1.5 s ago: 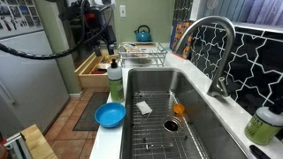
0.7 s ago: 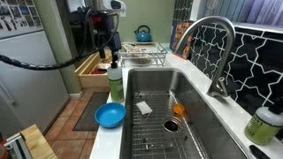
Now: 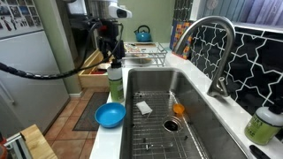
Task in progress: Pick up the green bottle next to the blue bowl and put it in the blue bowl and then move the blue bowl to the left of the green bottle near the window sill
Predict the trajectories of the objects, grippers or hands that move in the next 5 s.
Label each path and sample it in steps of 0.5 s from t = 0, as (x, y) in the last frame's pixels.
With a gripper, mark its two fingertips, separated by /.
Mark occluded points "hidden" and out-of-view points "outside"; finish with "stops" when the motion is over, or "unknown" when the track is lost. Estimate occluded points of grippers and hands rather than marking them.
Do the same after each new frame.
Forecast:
green soap bottle: (116, 83) (116, 83) (116, 83) (115, 82) (112, 78) (108, 74) (106, 77) (106, 89) (107, 97) stops
gripper: (119, 68)/(107, 63) (119, 74)/(107, 68) (119, 76)/(108, 70) (117, 77)/(110, 73) (117, 74)/(109, 69) (110, 59)/(102, 56) (106, 68)/(98, 64) (107, 82)/(99, 77) (109, 89)/(101, 83) (111, 89)/(102, 82) (112, 80)/(104, 72)

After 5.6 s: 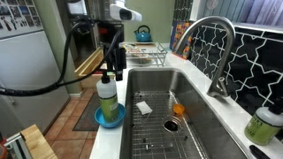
gripper: (119, 81)/(111, 73) (133, 88)/(126, 76) (136, 102)/(132, 88) (133, 103)/(133, 90) (132, 116)/(128, 100) (135, 124)/(126, 106) (137, 124)/(124, 107) (138, 126)/(121, 110) (135, 130)/(119, 115) (133, 131)/(119, 118) (131, 130)/(120, 120)

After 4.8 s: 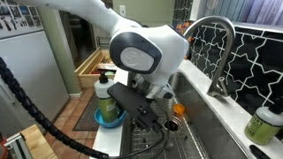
green soap bottle: (107, 99) (108, 99) (109, 99) (109, 99) (110, 97) (116, 92) (124, 87) hidden hidden hidden hidden
blue bowl: (110, 115) (111, 115) (113, 115) (114, 115) (115, 113) (122, 110) (129, 107) (139, 104) (159, 105) (172, 107) (185, 108)
gripper: (132, 130)/(120, 118) (129, 129)/(121, 121) (128, 127)/(122, 121) (125, 124)/(124, 123) (125, 122)/(124, 122) (131, 120)/(130, 119) (137, 118)/(137, 117) (140, 116)/(139, 114) (164, 123)/(164, 122) (175, 129)/(175, 128) (184, 121)/(184, 120)

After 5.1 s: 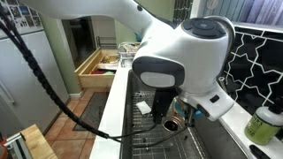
green soap bottle: hidden hidden hidden (214, 88) (221, 89) (230, 91) (239, 94) (246, 94) (250, 94) (250, 94) (248, 96)
blue bowl: (188, 108) (202, 111) (210, 116) (213, 112) (221, 111) (229, 113) (237, 114) (238, 114) stops
gripper: (187, 120)/(187, 118) (196, 122)/(196, 121) (198, 125)/(199, 124) (199, 120)/(200, 119) (207, 117)/(207, 116) (213, 117)/(214, 117) (220, 118)/(221, 117) (222, 115)/(229, 113) (221, 114)/(238, 107) (221, 114)/(242, 104) (220, 116)/(241, 105)

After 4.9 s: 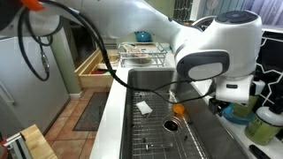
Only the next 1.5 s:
gripper: (220, 115)/(241, 104) (218, 116)/(234, 100) (216, 120)/(220, 97) (216, 115)/(206, 90)

